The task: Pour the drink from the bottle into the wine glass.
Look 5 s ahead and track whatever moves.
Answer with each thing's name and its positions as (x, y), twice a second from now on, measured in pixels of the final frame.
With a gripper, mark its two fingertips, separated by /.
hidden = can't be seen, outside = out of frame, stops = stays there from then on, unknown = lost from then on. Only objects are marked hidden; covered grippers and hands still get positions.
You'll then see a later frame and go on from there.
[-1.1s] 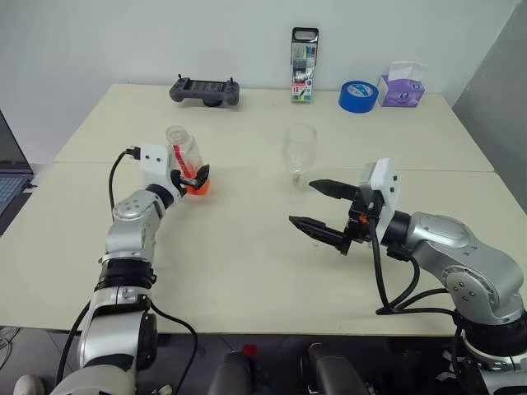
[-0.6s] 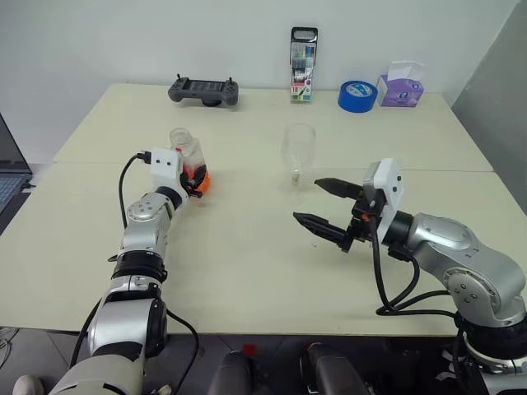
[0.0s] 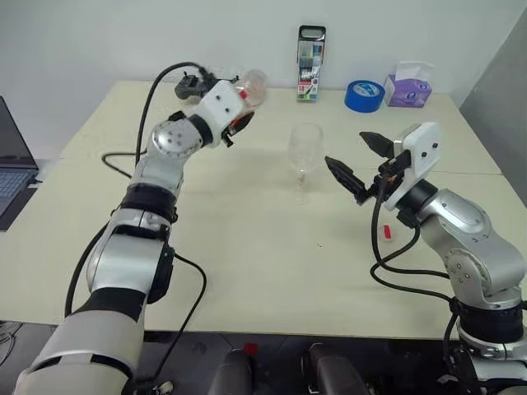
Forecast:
clear plastic bottle of orange drink: (242, 98) (257, 90) (270, 94) (276, 96) (276, 94) (274, 91) (272, 92) (273, 96) (270, 96) (219, 126) (178, 152)
left gripper: (237, 78)/(254, 112) (243, 76)/(256, 107) (261, 75)/(265, 108) (270, 76)/(266, 107) (270, 74)/(262, 104) (270, 69)/(259, 100) (267, 72)/(259, 102) (267, 77)/(263, 108) (260, 79)/(264, 111) (209, 120)/(226, 134) (168, 156)/(194, 156)
right gripper: (325, 157)/(359, 133) (329, 148)/(365, 127) (329, 151)/(366, 130) (328, 151)/(365, 131) (327, 152)/(364, 131) (327, 153)/(364, 132) (326, 154)/(363, 133) (326, 155)/(362, 135) (325, 156)/(361, 136) (306, 190)/(334, 162) (287, 215)/(311, 181)

